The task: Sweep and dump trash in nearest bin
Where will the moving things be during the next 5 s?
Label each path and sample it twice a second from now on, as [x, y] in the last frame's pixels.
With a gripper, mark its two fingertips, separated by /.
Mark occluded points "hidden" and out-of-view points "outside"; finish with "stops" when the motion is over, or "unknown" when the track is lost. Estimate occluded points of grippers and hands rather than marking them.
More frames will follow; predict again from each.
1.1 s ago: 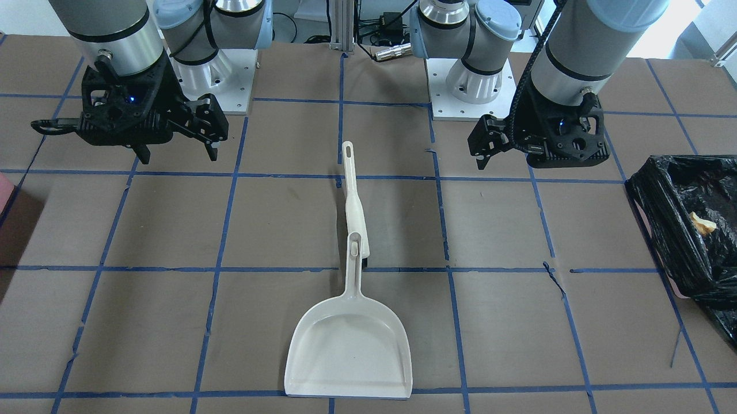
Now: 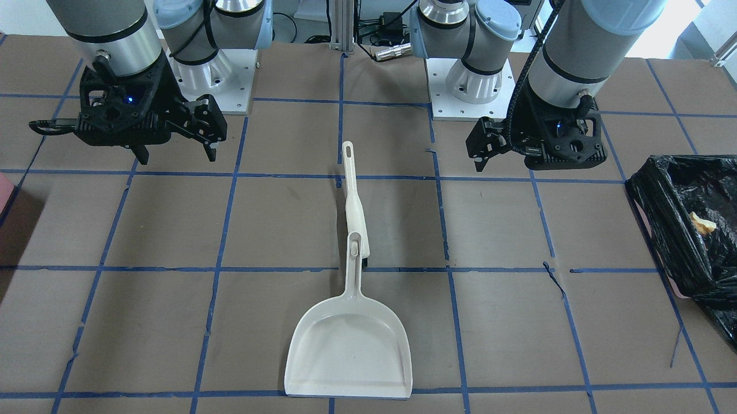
robot's right gripper: [210, 157]/[146, 159] [209, 158]/[146, 159] [210, 158]/[146, 159] [211, 157]/[148, 159] [213, 158]/[149, 159] [212, 158]/[148, 159] [211, 159]/[147, 160] [209, 160]/[145, 161] [200, 162]/[136, 162] [206, 160]/[142, 162] [195, 163]/[132, 165]

